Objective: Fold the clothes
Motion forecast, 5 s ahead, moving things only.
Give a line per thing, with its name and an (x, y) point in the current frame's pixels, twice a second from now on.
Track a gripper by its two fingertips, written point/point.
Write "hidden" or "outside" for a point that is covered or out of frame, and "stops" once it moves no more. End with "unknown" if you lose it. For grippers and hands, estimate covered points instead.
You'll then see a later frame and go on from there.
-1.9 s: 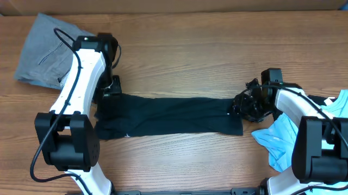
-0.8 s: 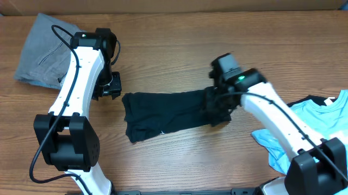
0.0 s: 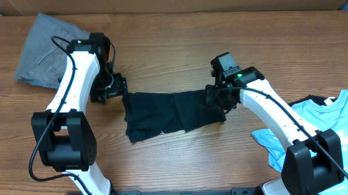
black Nike shirt: (172, 113) (172, 113) (166, 121) (149, 113) (165, 114) stops
robot's left gripper: (106, 103)/(127, 98) (127, 122)/(143, 116) (130, 135)/(130, 135) (134, 91)/(134, 91) (168, 106)/(180, 107) (144, 107)/(164, 106) (163, 119)/(166, 119) (158, 115)/(158, 115) (142, 110)/(156, 114) (145, 117)/(146, 117) (138, 128)/(141, 128)
robot's right gripper: (206, 104)/(216, 105) (208, 103)/(217, 104) (208, 104)/(218, 105) (207, 103)/(218, 105) (207, 103)/(218, 105) (205, 103)/(217, 104) (204, 103)/(217, 104) (204, 103)/(217, 104) (202, 102)/(215, 103) (175, 113)/(180, 112) (178, 140)/(183, 140)

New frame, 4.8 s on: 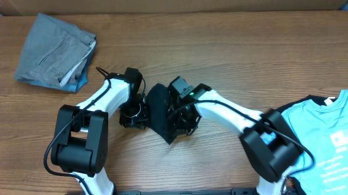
black Nike shirt: (166, 112) (167, 113) (167, 114) (170, 115) (125, 94) (80, 72) (52, 59) stops
robot's left gripper: (143, 129)/(144, 129) (136, 102)/(150, 99) (142, 109)/(159, 104) (161, 113)/(168, 111) (144, 85)/(145, 84) (67, 38)/(67, 38) (6, 60)/(27, 41) (52, 50)/(93, 54) (55, 72)/(98, 74) stops
robot's right gripper: (170, 136)/(174, 136) (183, 128)/(189, 129) (182, 120)/(189, 121) (183, 124)/(189, 126) (200, 115)/(205, 117) (201, 114)/(207, 117) (202, 117)/(208, 120) (216, 83)/(230, 85) (241, 104)/(271, 96) (249, 93)/(282, 89) (246, 110)/(273, 105)

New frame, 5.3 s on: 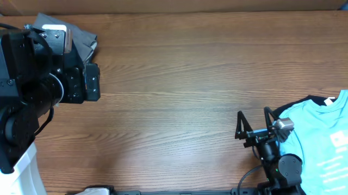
robot's left gripper: (56, 70)/(99, 72) (56, 70)/(99, 72) (57, 70)/(99, 72) (58, 61)/(101, 63) (85, 104)/(119, 107) (94, 110)/(125, 113) (97, 113)/(127, 116) stops

